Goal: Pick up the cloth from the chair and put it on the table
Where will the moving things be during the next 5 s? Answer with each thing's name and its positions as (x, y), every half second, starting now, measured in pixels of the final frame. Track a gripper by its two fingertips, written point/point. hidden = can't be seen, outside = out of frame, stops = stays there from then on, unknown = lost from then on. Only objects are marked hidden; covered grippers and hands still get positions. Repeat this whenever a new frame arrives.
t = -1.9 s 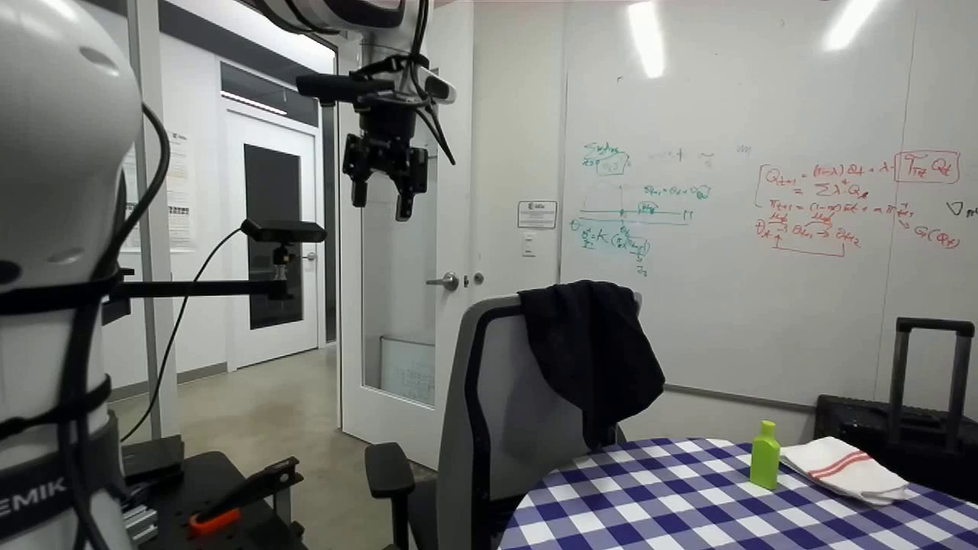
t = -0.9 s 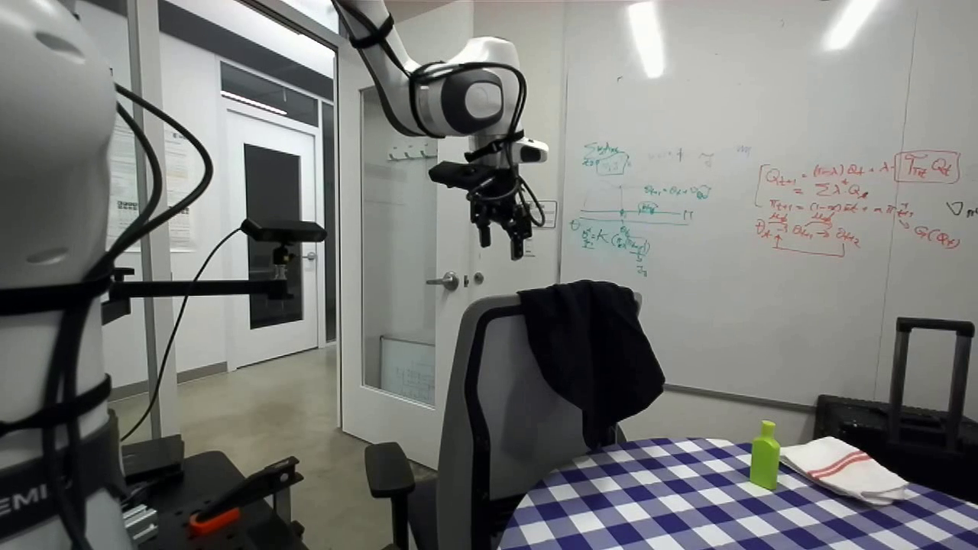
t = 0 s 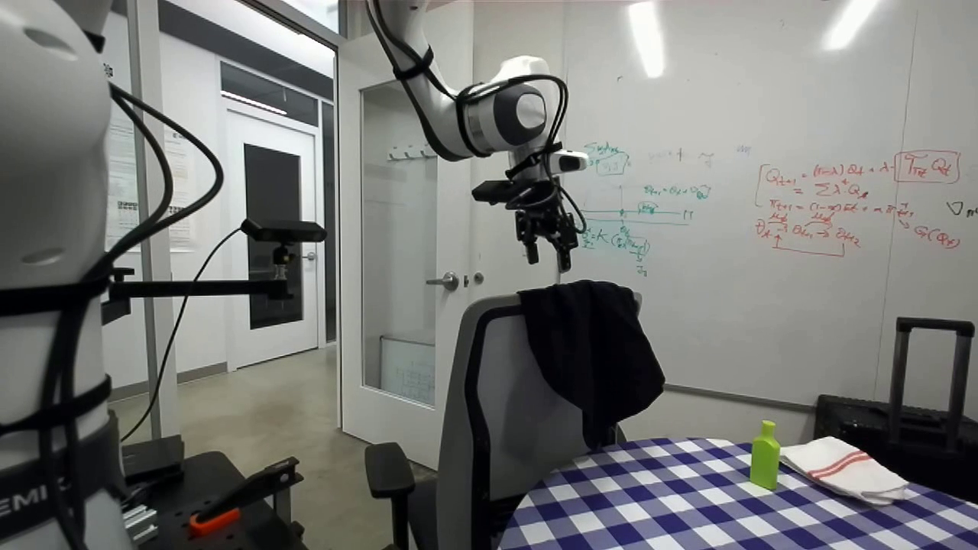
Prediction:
black cloth: (593, 354) (593, 354) (594, 354) (590, 345) (584, 321) (584, 317) (585, 330) (597, 347) (629, 374) (668, 397) (710, 419)
gripper: (565, 272)/(536, 265) (572, 296)/(545, 289) (565, 296)/(556, 294) (565, 282)/(563, 282) (562, 244)/(560, 243) (583, 234)/(580, 234) (576, 257)/(574, 257) (572, 277)/(569, 276) (646, 328)/(643, 328) (711, 366)/(708, 366) (779, 400)/(776, 400)

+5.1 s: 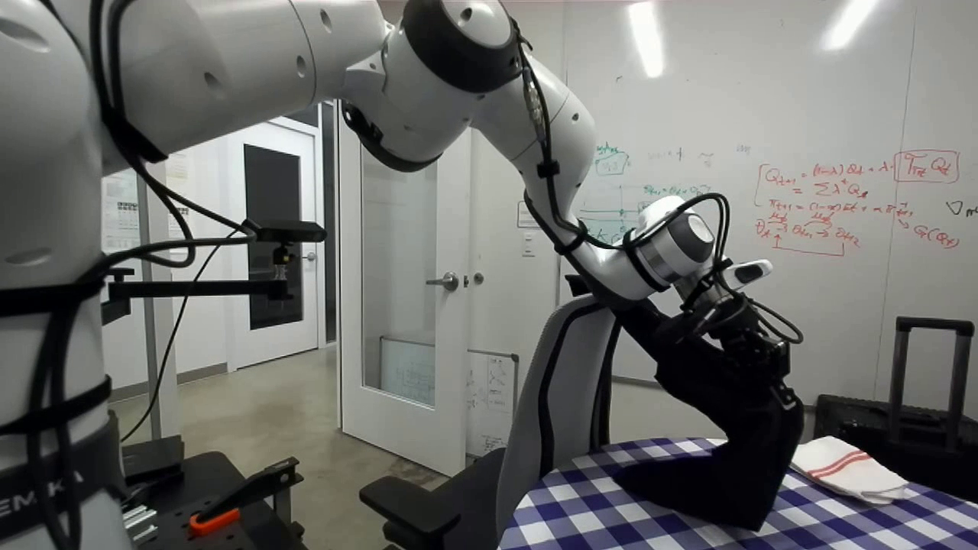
black cloth: (715, 422) (732, 467) (740, 492) (743, 498) (742, 502) stops
gripper: (787, 405)/(784, 405) (798, 431)/(795, 430) (790, 442)/(787, 441) (827, 475)/(825, 473) (830, 494)/(826, 490) (796, 447)/(787, 435) (754, 356)/(745, 344) (728, 302)/(704, 295) (718, 283)/(671, 281) (680, 275)/(621, 275) (668, 276)/(607, 275)

